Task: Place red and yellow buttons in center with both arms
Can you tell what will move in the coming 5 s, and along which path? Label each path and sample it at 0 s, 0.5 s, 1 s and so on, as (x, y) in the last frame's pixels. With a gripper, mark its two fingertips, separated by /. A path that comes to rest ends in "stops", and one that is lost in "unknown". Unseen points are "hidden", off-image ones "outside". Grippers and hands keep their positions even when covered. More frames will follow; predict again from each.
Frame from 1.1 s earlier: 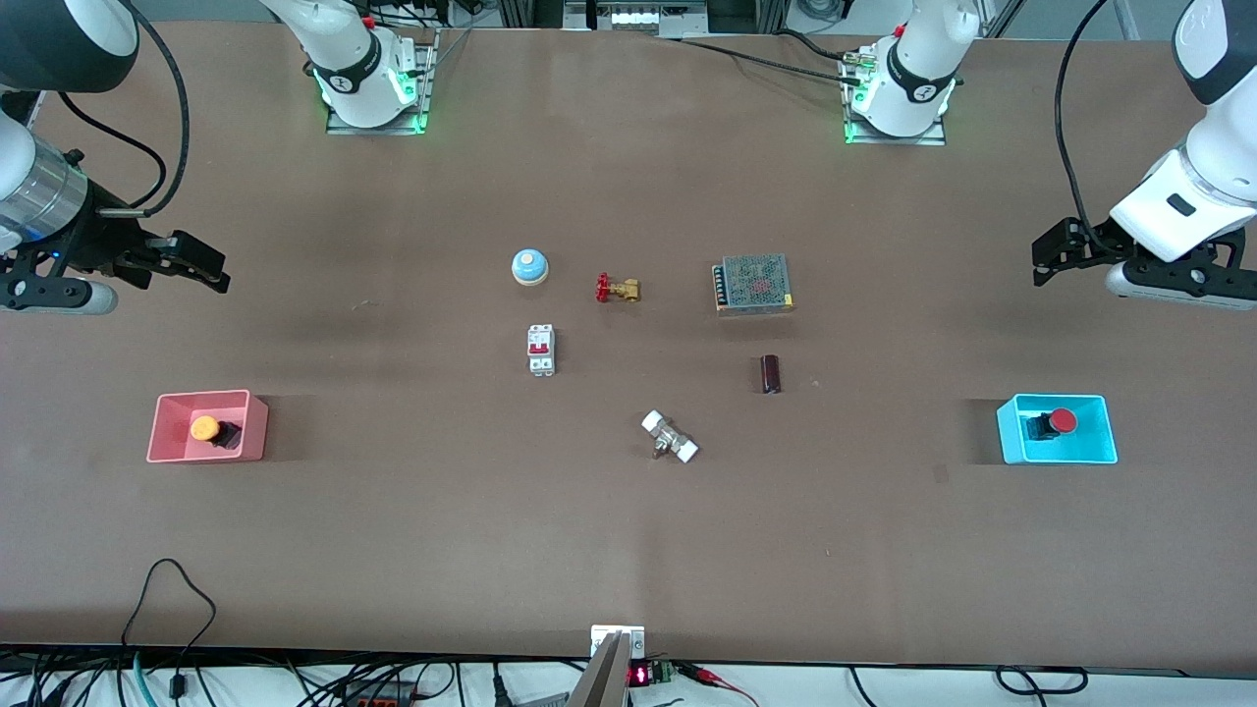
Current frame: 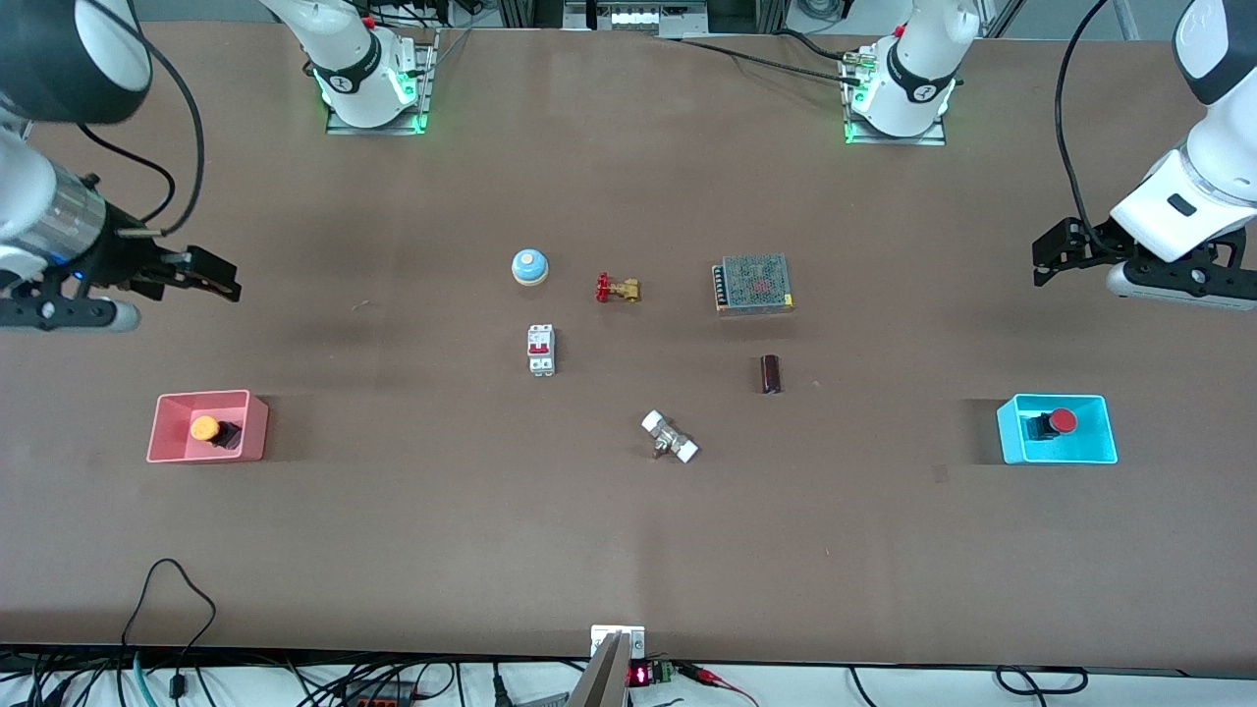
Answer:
yellow push button: (212, 430) (212, 430) (212, 430) (212, 430) (212, 430) (212, 430) (212, 430) (212, 430) (207, 429) (200, 427) (281, 402)
red push button: (1055, 422) (1055, 422) (1055, 422) (1055, 422) (1055, 422) (1065, 420) (1069, 401) (957, 346) (889, 325) (842, 321) (830, 321)
robot's left gripper: (1039, 280)/(1116, 291) (1023, 300)/(1095, 309) (1082, 395)/(1150, 395) (1050, 441)/(1109, 443) (1029, 429)/(1081, 431) (1043, 431)/(1063, 432) (1060, 404)/(1083, 406) (918, 336)/(940, 340) (872, 329)/(893, 331) (834, 328)/(852, 329) (823, 326)/(853, 327)
robot's right gripper: (163, 294)/(233, 296) (174, 330)/(239, 331) (168, 369)/(234, 366) (136, 416)/(201, 410) (154, 433)/(216, 427) (164, 435)/(223, 426) (171, 436)/(229, 426) (187, 436)/(227, 429) (197, 435)/(223, 431) (189, 433)/(215, 428) (226, 391)/(254, 387)

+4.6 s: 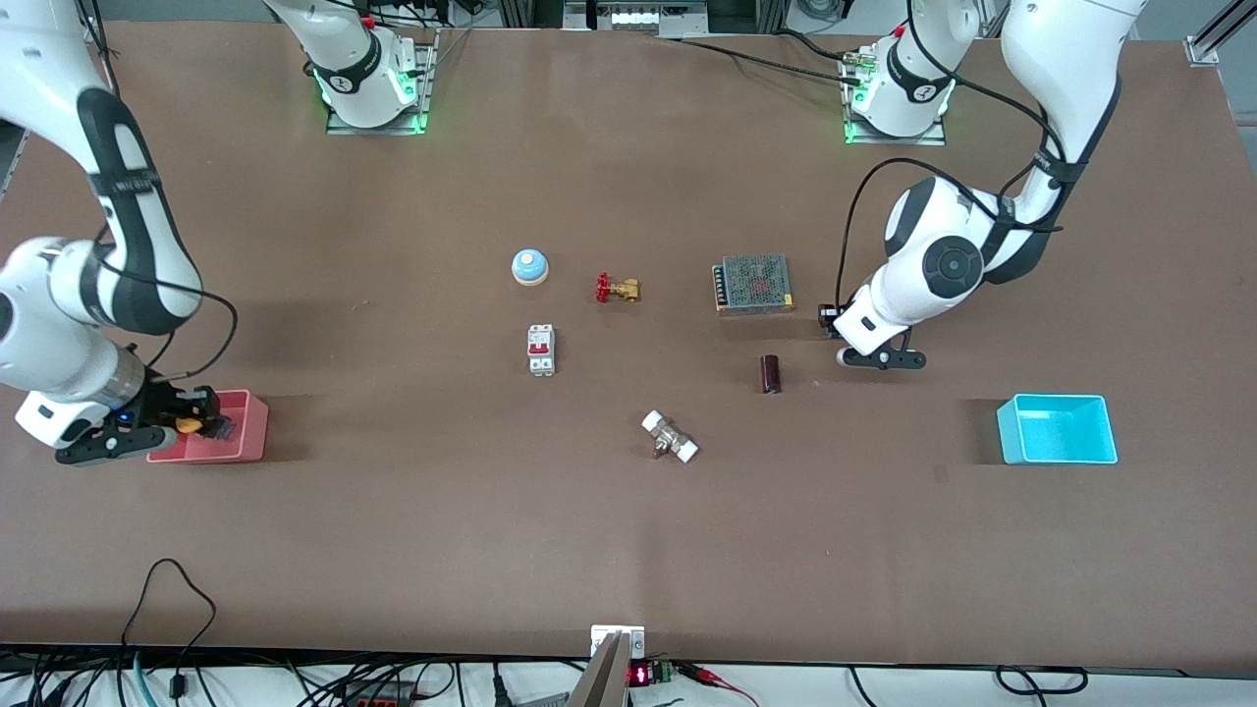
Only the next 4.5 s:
yellow push button: (198, 426) (303, 395) (382, 371) (417, 361) (432, 361) stops
robot's left gripper: (830, 327)/(848, 328) (821, 326)/(858, 328) (860, 321)/(919, 322) (917, 345)/(984, 351) (1005, 312)/(1085, 324) (1064, 295)/(1146, 299) (1054, 271)/(1133, 275) stops
robot's right gripper: (184, 427)/(211, 421) (257, 384)/(285, 382) (376, 368)/(401, 368) (409, 360)/(432, 360) (418, 363)/(441, 362) (411, 362)/(451, 361) (377, 374)/(434, 378) (274, 341)/(340, 340) (136, 291)/(212, 292) (144, 266)/(220, 267)

